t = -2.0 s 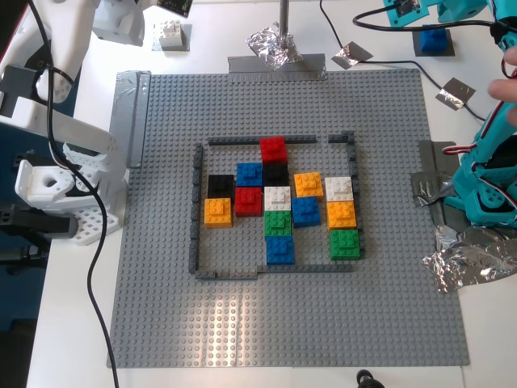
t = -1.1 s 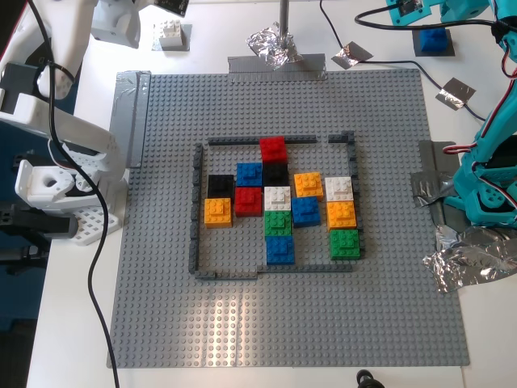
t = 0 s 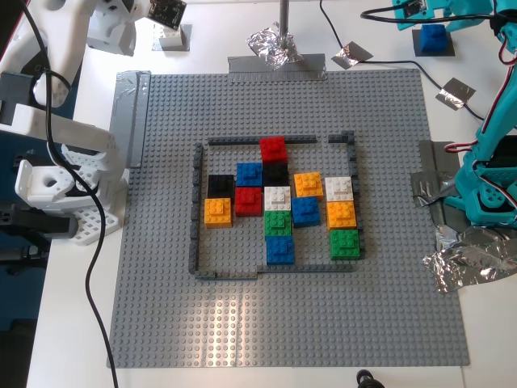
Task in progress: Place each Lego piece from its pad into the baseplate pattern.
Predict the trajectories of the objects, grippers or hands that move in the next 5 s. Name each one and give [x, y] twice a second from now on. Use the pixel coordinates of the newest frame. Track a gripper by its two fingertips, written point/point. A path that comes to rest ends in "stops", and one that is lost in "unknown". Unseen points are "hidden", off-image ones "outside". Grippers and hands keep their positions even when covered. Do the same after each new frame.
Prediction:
left gripper: [132, 56]/[136, 48] [132, 58]/[135, 49] [132, 58]/[136, 50] [133, 60]/[136, 51] [132, 59]/[135, 51] [130, 63]/[133, 55] [137, 52]/[141, 43] [147, 38]/[152, 26] [158, 23]/[162, 10] [165, 33]/[172, 11] [170, 37]/[176, 17]
right gripper: [446, 32]/[432, 18] [444, 33]/[430, 19] [442, 35]/[428, 19] [442, 35]/[428, 19] [444, 28]/[429, 14] [445, 25]/[430, 12] [446, 25]/[430, 12] [448, 26]/[430, 13] [449, 27]/[430, 15] [444, 32]/[427, 19] [438, 39]/[424, 24]

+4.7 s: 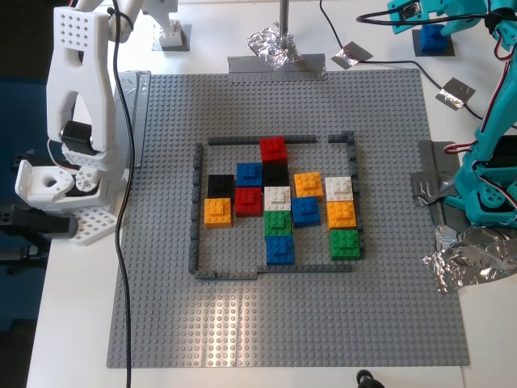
white Lego piece: [170, 34] [170, 34] [172, 33] [172, 33] [170, 31] [167, 23] [166, 41] [181, 102] [199, 145] [223, 153] [221, 154]
blue Lego piece: [433, 39] [433, 39] [433, 36] [433, 36] [425, 35] [403, 33] hidden [324, 124] [327, 165] [330, 213] [323, 230]
left gripper: [168, 36]/[174, 13] [171, 37]/[178, 19] [172, 35]/[178, 22] [171, 35]/[177, 25] [169, 33]/[175, 24] [165, 24]/[171, 14] [163, 41]/[172, 32] [175, 104]/[186, 96] [196, 148]/[201, 135] [222, 155]/[224, 142] [220, 157]/[221, 144]
right gripper: [441, 35]/[425, 21] [436, 42]/[423, 27] [437, 39]/[427, 26] [437, 37]/[429, 26] [429, 36]/[421, 25] [409, 34]/[401, 23] [370, 64]/[362, 52] [334, 116]/[328, 103] [329, 167]/[327, 153] [330, 215]/[331, 200] [323, 232]/[325, 217]

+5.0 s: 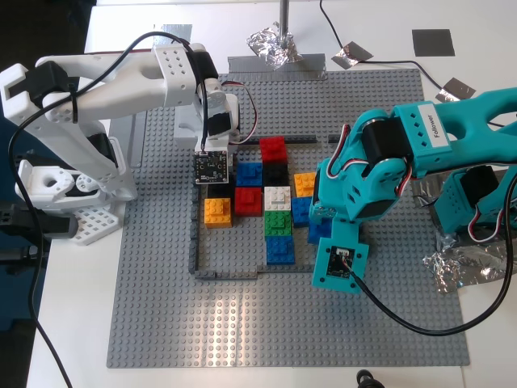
blue Lego piece: [323, 230] [321, 236] [319, 239] [318, 242] [316, 246] [314, 249] [313, 247] [313, 248] hidden [313, 248] [313, 248]
left gripper: [220, 157]/[221, 144] [217, 159]/[219, 146] [215, 161]/[217, 147] [213, 157]/[218, 140] [199, 130]/[213, 112] [165, 96]/[177, 79] [150, 74]/[157, 61] [146, 71]/[152, 57] [157, 57]/[162, 43] [143, 53]/[148, 39] [133, 50]/[138, 37]
right gripper: [323, 232]/[325, 217] [321, 238]/[323, 224] [319, 242]/[321, 227] [318, 245]/[320, 230] [316, 249]/[317, 234] [315, 252]/[315, 238] [314, 251]/[313, 237] [316, 253]/[314, 234] [304, 221]/[305, 203] [315, 145]/[309, 128] [359, 88]/[349, 73]

